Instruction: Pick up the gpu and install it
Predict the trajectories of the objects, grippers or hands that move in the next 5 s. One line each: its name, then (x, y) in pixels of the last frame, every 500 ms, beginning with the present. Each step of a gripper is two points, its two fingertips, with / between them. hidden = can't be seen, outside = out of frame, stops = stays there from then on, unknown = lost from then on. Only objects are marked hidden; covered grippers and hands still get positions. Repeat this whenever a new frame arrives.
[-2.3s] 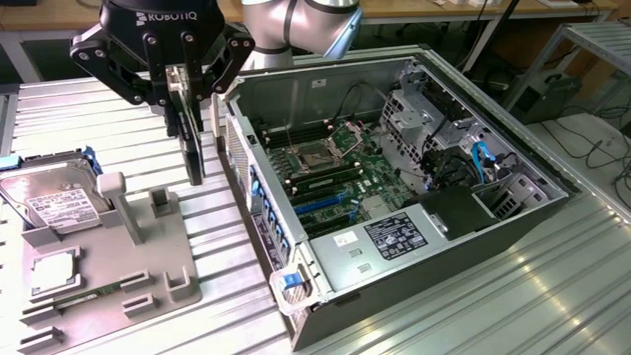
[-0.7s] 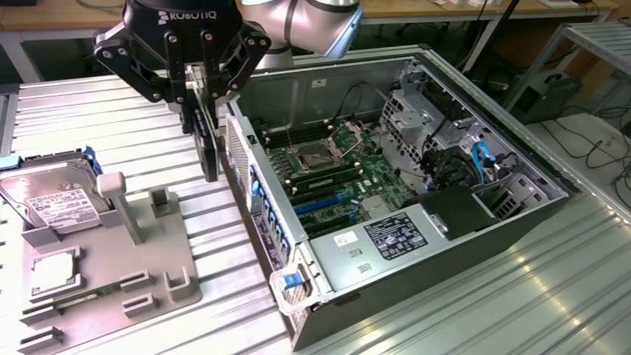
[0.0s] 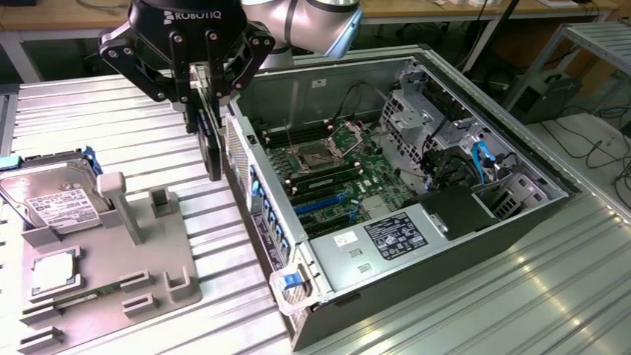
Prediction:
graphics card with black fan: (208, 122) (213, 122) (218, 121) (223, 120) (228, 120) (233, 119) (237, 118) (238, 118) (245, 117) (251, 116) (256, 115)
gripper: (214, 124)/(197, 127) (218, 123)/(201, 126) (222, 123)/(205, 125) (225, 122)/(208, 125) (230, 121)/(214, 124) (234, 120)/(218, 123) (238, 120)/(222, 123) (240, 119)/(224, 122) (247, 118)/(231, 121) (254, 117)/(239, 120) (258, 116)/(242, 119)

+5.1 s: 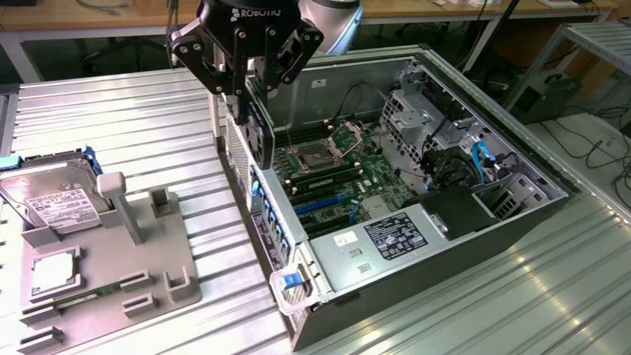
graphics card with black fan: (257, 115) (262, 114) (265, 114) (273, 113) (284, 111) (300, 109) (317, 106) (321, 105) (326, 104) (331, 103) (336, 102)
gripper: (258, 116)/(243, 119) (261, 116)/(246, 119) (265, 115)/(249, 118) (269, 115)/(254, 118) (291, 111)/(277, 114) (318, 107)/(305, 109) (324, 106)/(311, 108) (328, 105)/(316, 108) (333, 104)/(321, 107) (338, 104)/(325, 106) (343, 103)/(330, 105)

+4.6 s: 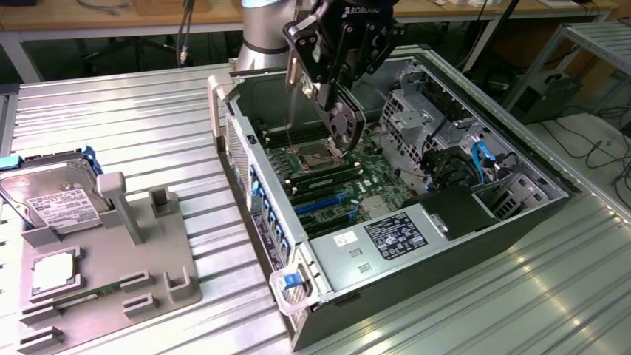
graphics card with black fan: (332, 103) (337, 102) (342, 101) (347, 100) (353, 99) (358, 98) (363, 97) (368, 96) (380, 94) (387, 93) (387, 93)
gripper: (339, 103)/(327, 106) (343, 103)/(331, 105) (348, 102)/(336, 104) (353, 101)/(342, 104) (359, 100)/(348, 103) (365, 100)/(354, 102) (370, 99)/(359, 101) (377, 98)/(366, 100) (385, 96)/(375, 99) (395, 95)/(385, 97) (395, 95)/(385, 97)

